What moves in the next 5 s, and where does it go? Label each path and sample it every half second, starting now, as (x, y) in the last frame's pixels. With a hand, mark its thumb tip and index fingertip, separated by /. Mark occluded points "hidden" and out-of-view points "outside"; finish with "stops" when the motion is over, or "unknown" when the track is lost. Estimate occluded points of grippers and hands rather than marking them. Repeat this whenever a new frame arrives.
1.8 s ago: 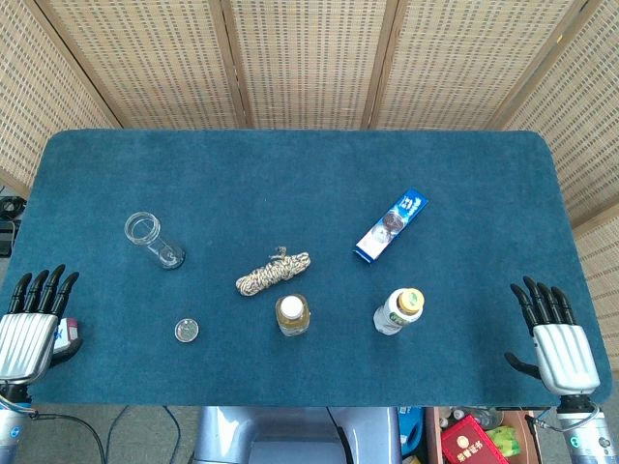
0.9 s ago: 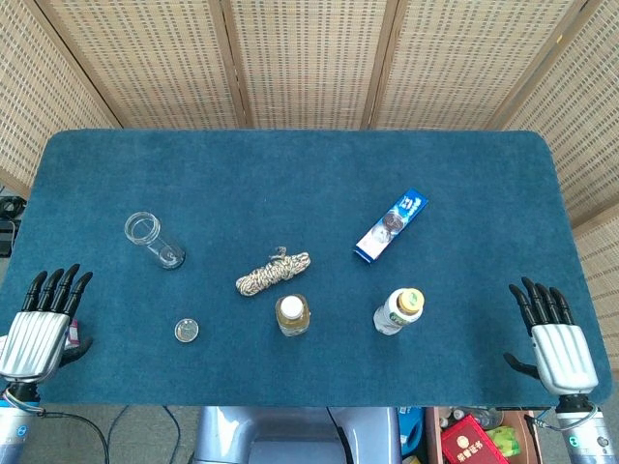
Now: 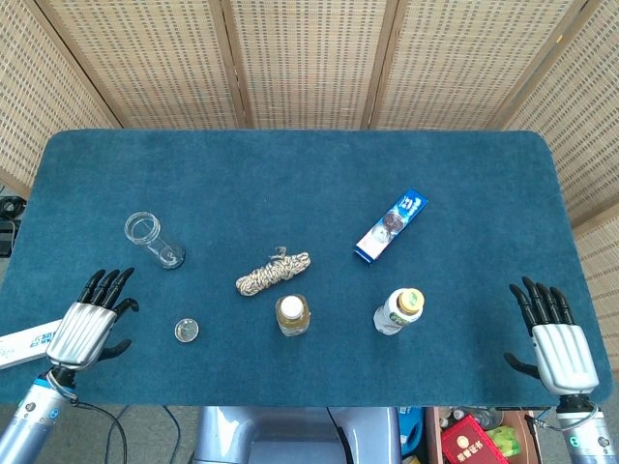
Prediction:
small round metal tea strainer: (187, 331) (187, 331) (187, 331) (187, 331) (187, 331) (187, 331) (187, 331) (186, 332) (189, 328) (192, 319) (186, 276)
left robot hand: (130, 341)/(136, 309) (145, 334)/(151, 314) (157, 332)/(162, 319) (167, 331)/(172, 320) (176, 328)/(180, 321) (180, 328)/(183, 323) (183, 329)/(185, 324) (183, 330)/(185, 325) (185, 327)/(187, 322) (188, 318)/(190, 312) (182, 275)/(183, 268)

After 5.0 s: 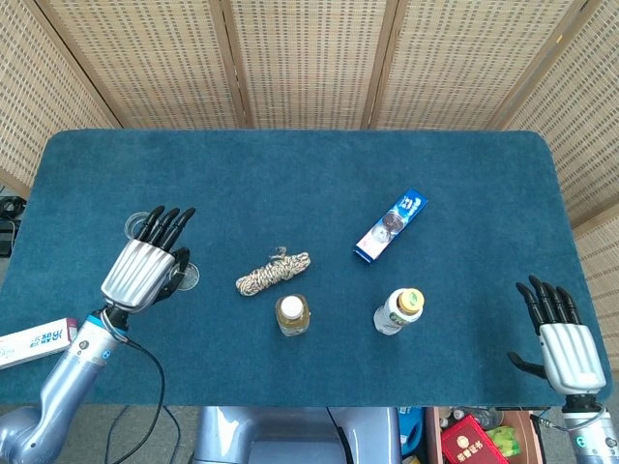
small round metal tea strainer: (186, 276) (159, 238) (143, 230) (138, 226) (140, 226) stops
left robot hand: (182, 275)/(183, 268) (155, 237)/(156, 230) (137, 229)/(138, 222) (131, 224)/(131, 217) (133, 224)/(133, 218) (134, 225)/(134, 219) (132, 224)/(135, 212) (132, 224)/(139, 198) (123, 245)/(136, 203) (118, 257)/(134, 214) (124, 254)/(136, 220)

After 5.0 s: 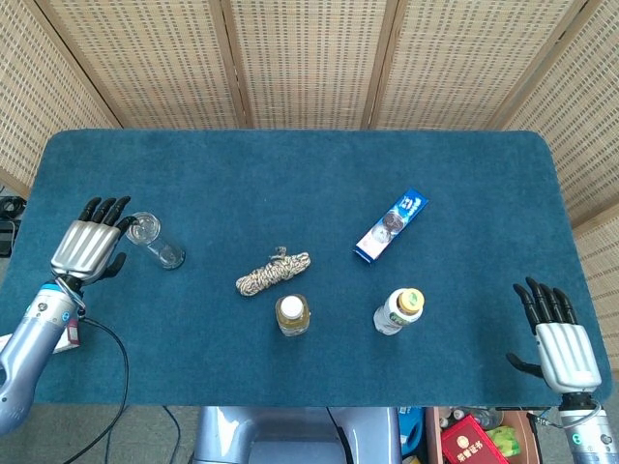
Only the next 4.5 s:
left robot hand: (124, 254)/(136, 220) (123, 250)/(135, 218) (124, 250)/(136, 218) (124, 251)/(136, 220) (125, 248)/(138, 219) (128, 247)/(140, 218) (129, 246)/(141, 218) (128, 246)/(139, 218) (129, 241)/(141, 211) (110, 296)/(110, 234)

